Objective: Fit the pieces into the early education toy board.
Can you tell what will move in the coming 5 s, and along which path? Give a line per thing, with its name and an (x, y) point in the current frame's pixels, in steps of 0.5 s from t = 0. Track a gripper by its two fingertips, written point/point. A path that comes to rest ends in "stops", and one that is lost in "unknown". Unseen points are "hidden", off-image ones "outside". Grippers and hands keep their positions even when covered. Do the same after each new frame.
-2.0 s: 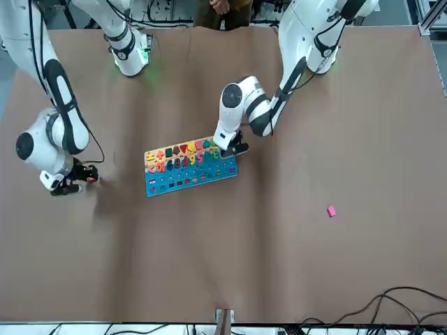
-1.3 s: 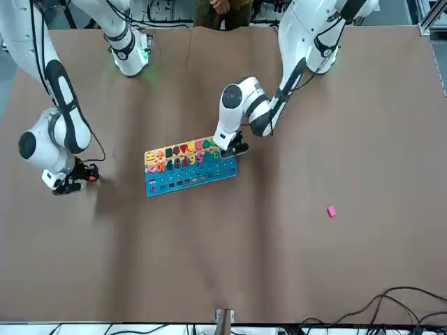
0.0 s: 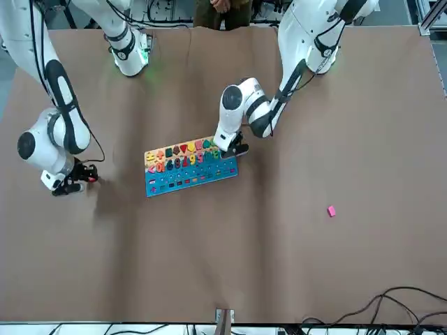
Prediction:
left gripper: (94, 177)/(92, 182) (94, 177)/(93, 182) (94, 177)/(93, 181) (97, 178)/(96, 183) (107, 178)/(106, 183) (125, 176)/(124, 180) (136, 175)/(135, 179) (147, 176)/(146, 180) (152, 177)/(151, 181) stops
right gripper: (227, 151)/(232, 150) (227, 151)/(232, 150) (227, 151)/(232, 150) (227, 151)/(232, 150) (227, 151)/(232, 150) (227, 151)/(232, 150) (227, 151)/(232, 150) (226, 151)/(233, 150) (230, 153)/(238, 152) (246, 163)/(253, 164) (271, 180)/(277, 185)

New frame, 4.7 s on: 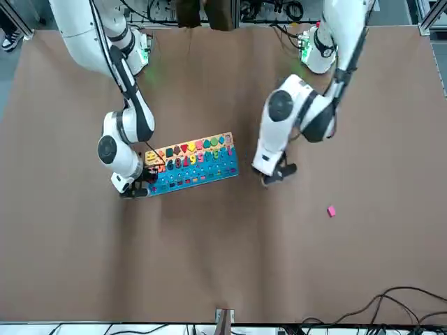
right gripper: (254, 169)/(261, 172) (283, 188)/(288, 193) (302, 200)/(306, 207) (308, 202)/(312, 209) (316, 205)/(320, 212) (327, 208)/(331, 215) (337, 212)/(342, 219) (337, 216)/(341, 223) (332, 216)/(337, 223) (327, 214)/(331, 220) (326, 211)/(330, 218)

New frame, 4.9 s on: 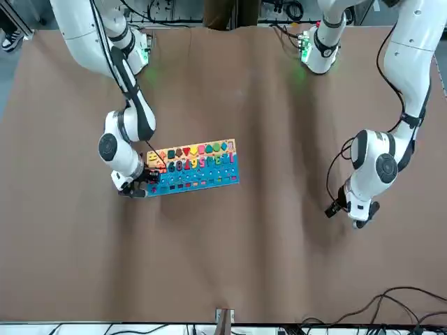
pink rectangular piece: hidden (332, 211) (332, 211) (332, 211) (332, 211) (332, 211) (332, 211) (328, 208) (322, 202) hidden hidden
left gripper: (156, 177)/(155, 184) (152, 173)/(150, 181) (111, 159)/(110, 168) (66, 127)/(68, 138) (51, 110)/(54, 122) (47, 104)/(49, 116) (44, 100)/(47, 112) (42, 100)/(45, 111) (40, 101)/(43, 113) (39, 104)/(41, 116) (32, 107)/(34, 118)
right gripper: (325, 211)/(330, 218) (326, 211)/(330, 218) (326, 212)/(330, 218) (325, 212)/(329, 218) (326, 212)/(331, 218) (327, 212)/(332, 218) (328, 212)/(332, 218) (325, 209)/(329, 214) (319, 203)/(323, 209) (301, 191)/(306, 198) (271, 170)/(276, 175)

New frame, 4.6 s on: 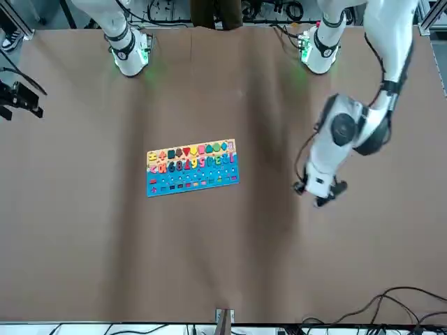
left gripper: (38, 105)/(41, 117) (30, 107)/(33, 119) (22, 109)/(24, 121) (24, 121)/(27, 133) (16, 117)/(19, 128) (11, 109)/(15, 120) stops
right gripper: (294, 188)/(299, 194) (265, 166)/(270, 170) (236, 144)/(242, 146) (225, 137)/(231, 138) (225, 139)/(231, 139) (225, 140)/(231, 140) (226, 143)/(233, 142) stops

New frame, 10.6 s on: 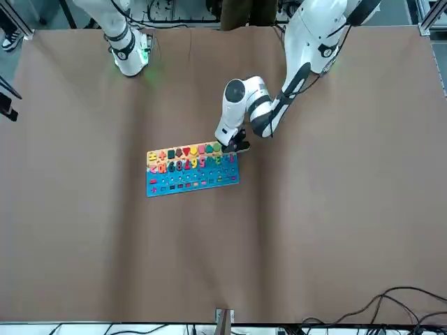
left gripper: (12, 110)/(15, 121) (13, 109)/(17, 120) (15, 108)/(18, 119) (15, 108)/(19, 119) (16, 108)/(19, 119) (17, 107)/(20, 118) (17, 106)/(21, 117) stops

